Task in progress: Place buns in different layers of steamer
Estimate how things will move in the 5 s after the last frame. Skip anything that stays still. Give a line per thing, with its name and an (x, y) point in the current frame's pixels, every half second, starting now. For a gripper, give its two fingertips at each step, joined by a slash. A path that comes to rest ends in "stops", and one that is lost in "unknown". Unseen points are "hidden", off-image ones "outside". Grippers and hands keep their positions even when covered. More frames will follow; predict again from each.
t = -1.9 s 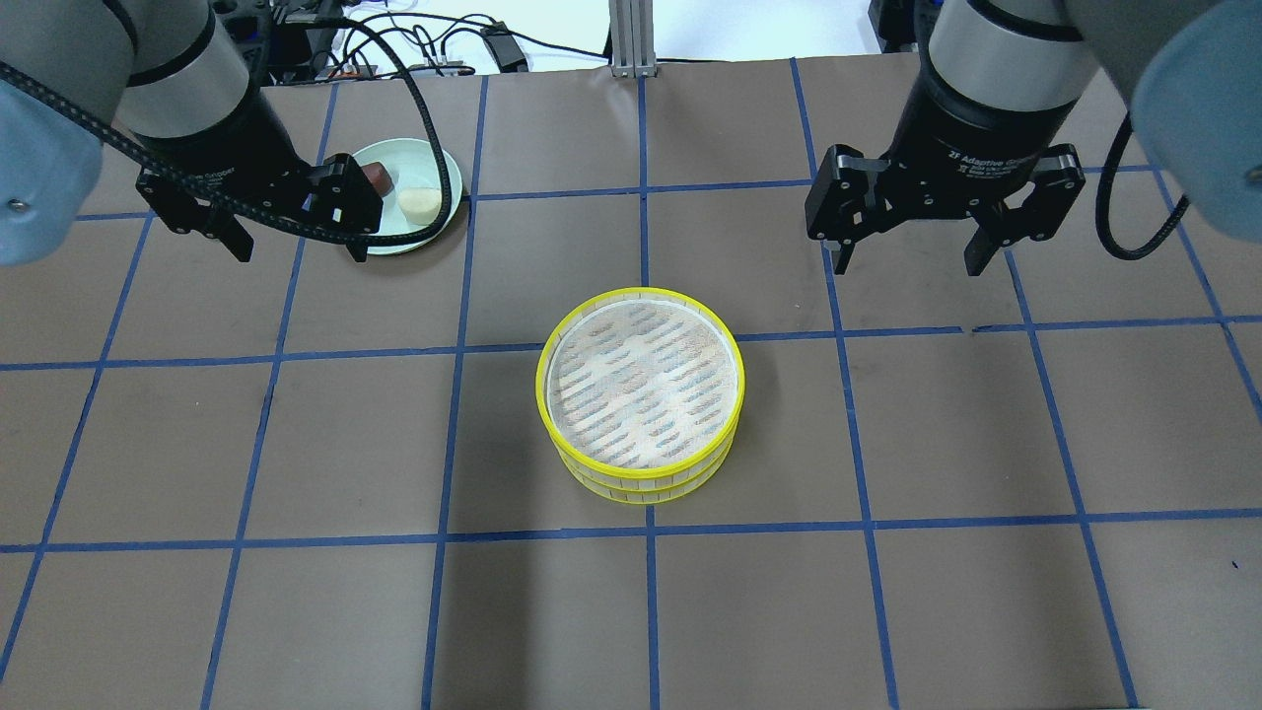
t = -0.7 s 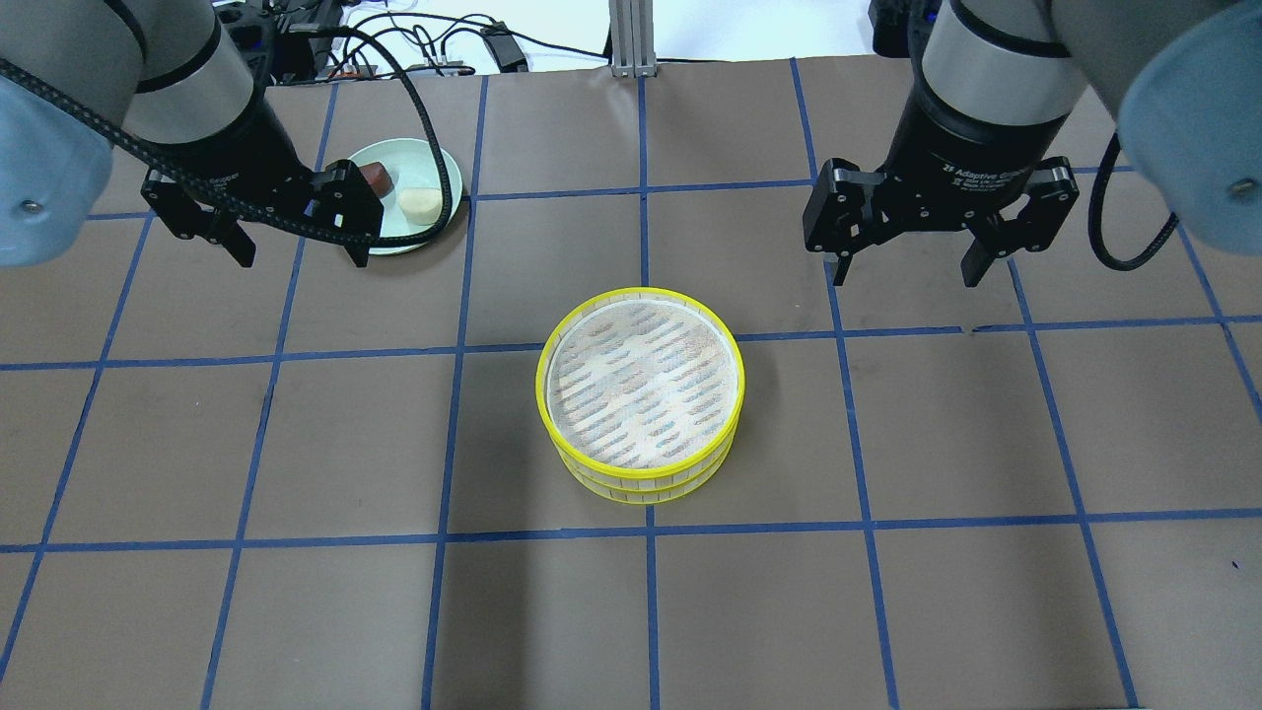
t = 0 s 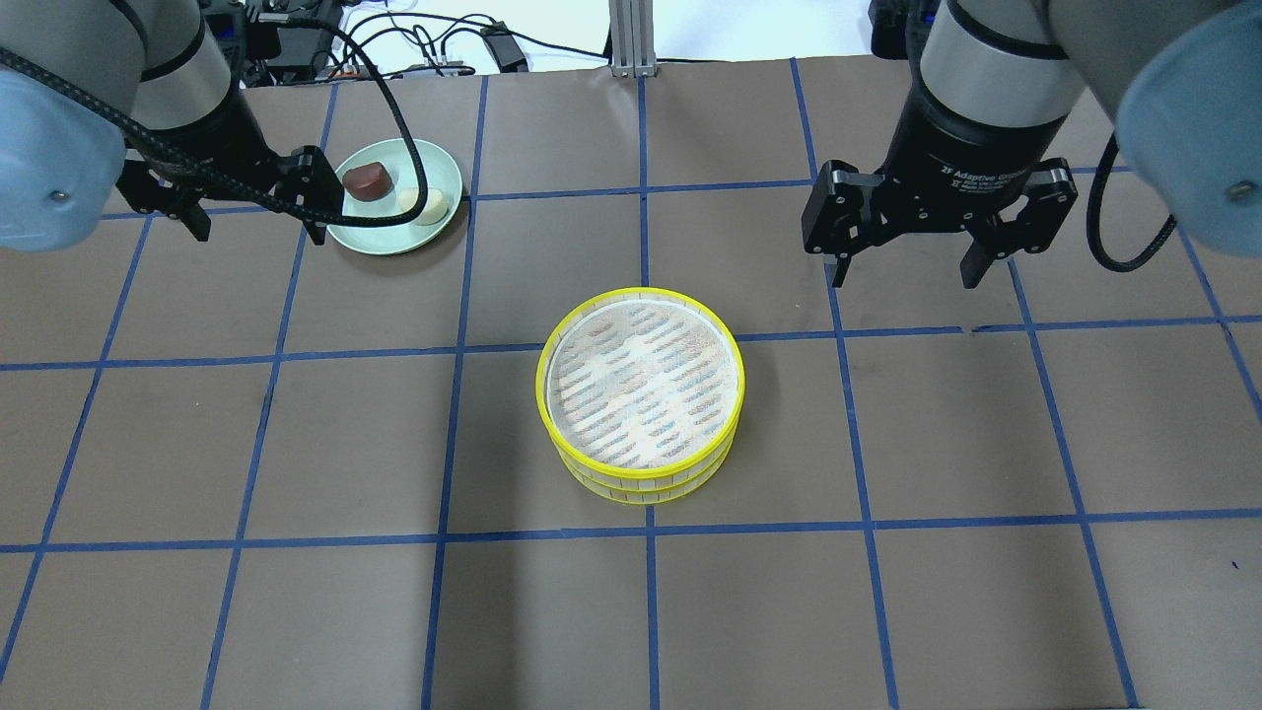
yellow-rimmed steamer tray: (641, 389) (641, 389) (641, 389) (641, 389) (641, 385) (641, 376) (641, 368) (694, 328) (849, 310) (867, 316) (883, 322)
white bun: (420, 205) (420, 205) (420, 205) (420, 205) (420, 205) (420, 205) (420, 205) (420, 205) (420, 205) (477, 216) (535, 228)
robot's left gripper: (214, 234)/(320, 237) (273, 161)/(364, 169) (313, 131)/(388, 148) (348, 133)/(411, 154) (388, 155)/(442, 174) (385, 171)/(437, 190) (391, 179)/(441, 196) (400, 190)/(445, 205) (417, 194)/(432, 199) (415, 169)/(424, 171) (484, 179)/(490, 178)
robot's right gripper: (838, 278)/(959, 279) (838, 279)/(958, 280) (797, 289)/(905, 288) (720, 323)/(805, 320) (710, 361)/(783, 360) (729, 374)/(753, 374) (741, 365)/(748, 365) (810, 321)/(818, 321) (978, 297)/(988, 297) (1016, 306)/(1026, 305) (1024, 307)/(1035, 306)

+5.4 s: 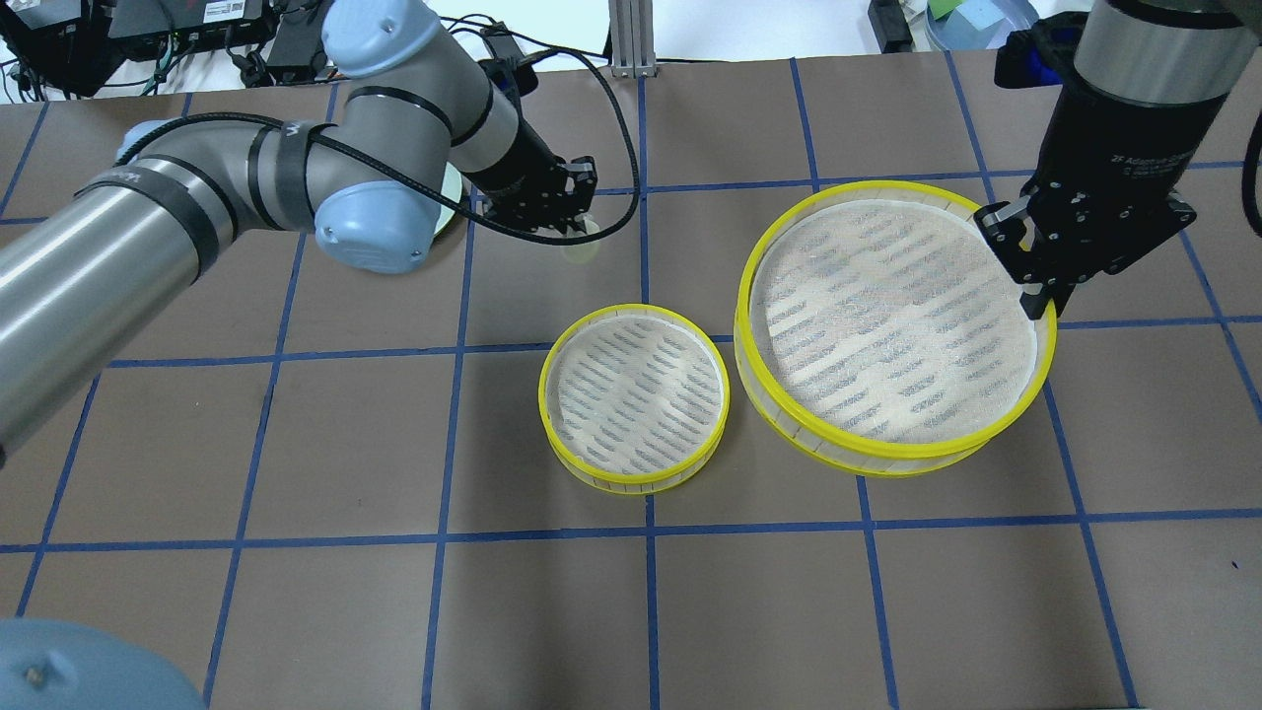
yellow-rimmed steamer tray: (895, 327) (899, 342) (901, 348) (901, 349) (851, 318) (727, 325) (667, 363) (629, 384) stops
white bun: (580, 237) (630, 319) (652, 337) (657, 345) (667, 354) hidden hidden hidden hidden hidden hidden
robot's left gripper: (573, 233)/(580, 230) (628, 314)/(635, 310) (610, 333)/(649, 313) (571, 337)/(640, 300) (459, 276)/(531, 258) (350, 224)/(419, 228) (342, 175)/(404, 197) (339, 156)/(387, 191) (343, 153)/(384, 190) (356, 159)/(392, 195) (360, 162)/(392, 199)
robot's right gripper: (1031, 312)/(1042, 311) (1036, 323)/(1047, 322) (1038, 332)/(1049, 331) (1038, 333)/(1049, 332) (996, 308)/(1006, 307) (808, 316)/(816, 315) (737, 364)/(744, 363) stops

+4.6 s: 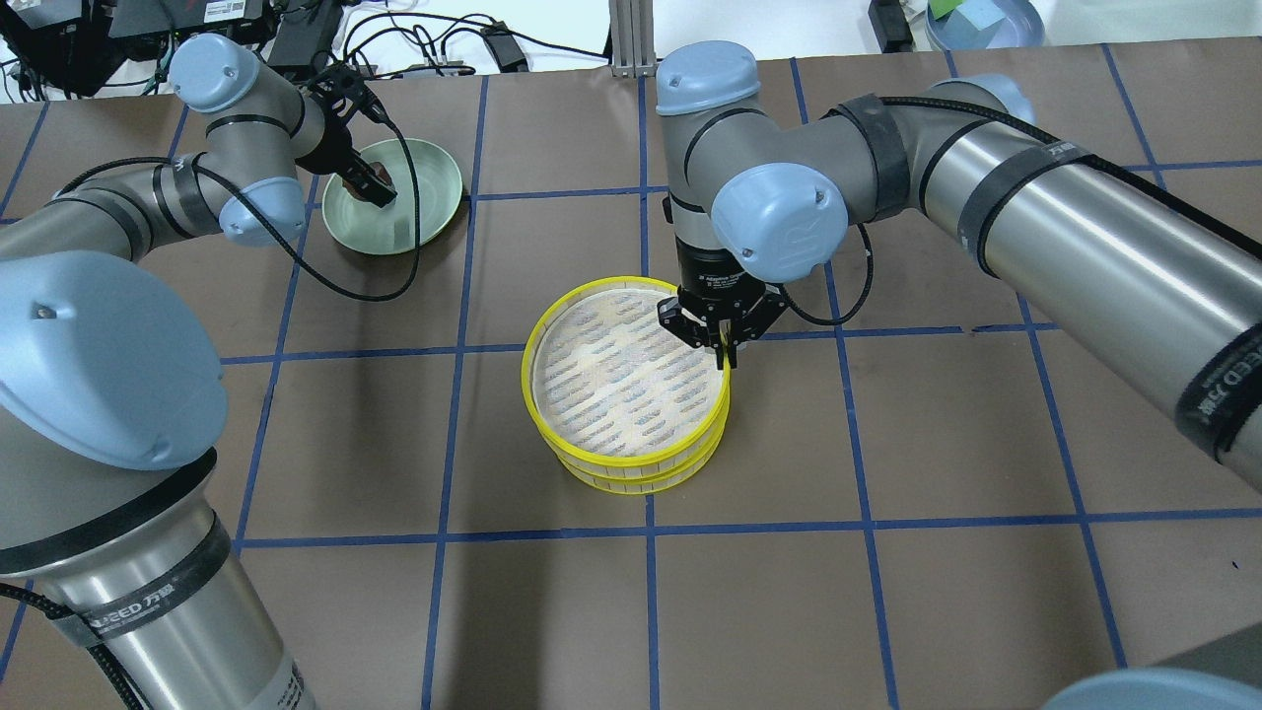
brown bun: (367, 181) (365, 179) (364, 176) (361, 170) (378, 157) (413, 152) (510, 195) (597, 289) (614, 329) (617, 343) (620, 343)
robot's left gripper: (357, 159)/(392, 196) (360, 163)/(392, 199) (371, 168)/(384, 184) (367, 161)/(371, 166) (374, 141)/(378, 143) (415, 135)/(421, 136) (509, 177)/(515, 175) (597, 273)/(603, 270) (609, 326)/(634, 309) (561, 312)/(630, 266) (421, 255)/(504, 232)
robot's right gripper: (724, 363)/(730, 362) (728, 363)/(735, 362) (729, 362)/(736, 361) (715, 357)/(749, 352) (708, 288)/(801, 277) (821, 268)/(942, 266) (848, 248)/(970, 243) (866, 238)/(989, 230) stops

